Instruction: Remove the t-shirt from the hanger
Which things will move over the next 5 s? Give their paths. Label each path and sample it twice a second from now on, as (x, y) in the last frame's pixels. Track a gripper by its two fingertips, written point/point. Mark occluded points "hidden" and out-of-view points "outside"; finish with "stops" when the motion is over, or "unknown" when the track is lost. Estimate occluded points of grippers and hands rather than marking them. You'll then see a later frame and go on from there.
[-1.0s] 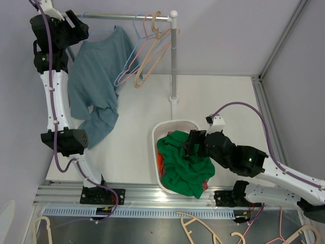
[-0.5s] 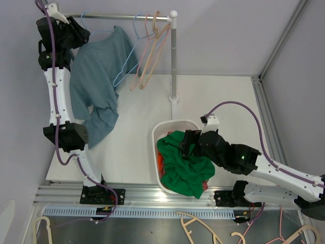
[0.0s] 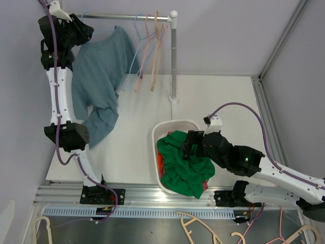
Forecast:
blue-grey t-shirt: (100, 84) (105, 80) (107, 78) (108, 91) (115, 111) (112, 119) (112, 133) (112, 139) (114, 143) (118, 142) (125, 125)
light blue wire hanger: (93, 48) (97, 47) (95, 45) (95, 63) (105, 89) (100, 94) (102, 100) (99, 106) (96, 121) (83, 139) (79, 140)
robot's left gripper: (88, 31)/(93, 29) (94, 30)/(94, 30) (91, 23)/(91, 23) (86, 39)/(86, 39) (95, 75)/(95, 75) (92, 79)/(92, 79) (106, 76)/(106, 76) (92, 74)/(92, 74) (99, 83)/(99, 83) (66, 119)/(66, 119) (63, 118)/(63, 118)
robot's right gripper: (181, 145)/(199, 143) (183, 145)/(201, 143) (183, 146)/(200, 144) (140, 152)/(152, 136) (103, 153)/(114, 133) (99, 151)/(99, 151) (99, 186)/(99, 186) (112, 188)/(112, 188) (128, 174)/(128, 174) (140, 125)/(140, 125) (121, 101)/(121, 101)

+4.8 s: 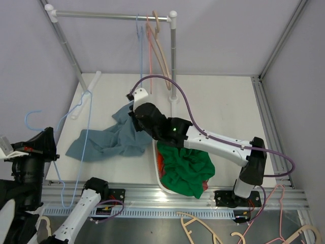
blue-grey t-shirt: (119, 138) (131, 109) (200, 104) (192, 136) (187, 152) (185, 155) (184, 158) stops
light blue wire hanger: (69, 142) (90, 137) (95, 130) (97, 111) (100, 94) (104, 78) (106, 62) (119, 54) (127, 49) stops
robot's left gripper: (50, 126)/(50, 126) (83, 115)/(83, 115) (86, 109)/(86, 109) (92, 98)/(92, 98) (90, 63)/(90, 63) (98, 49)/(98, 49) (98, 40)/(98, 40) (114, 27)/(114, 27) (130, 33)/(134, 33) (102, 42)/(122, 38) (107, 123)/(124, 124)
robot's right gripper: (133, 116)/(133, 116) (137, 61)/(137, 61) (200, 8)/(200, 8) (196, 88)/(196, 88) (180, 160)/(180, 160) (176, 162)/(180, 161) (173, 159)/(192, 155) (174, 161)/(191, 155) (168, 165)/(185, 156) (175, 141)/(193, 133) (186, 135)/(205, 128)

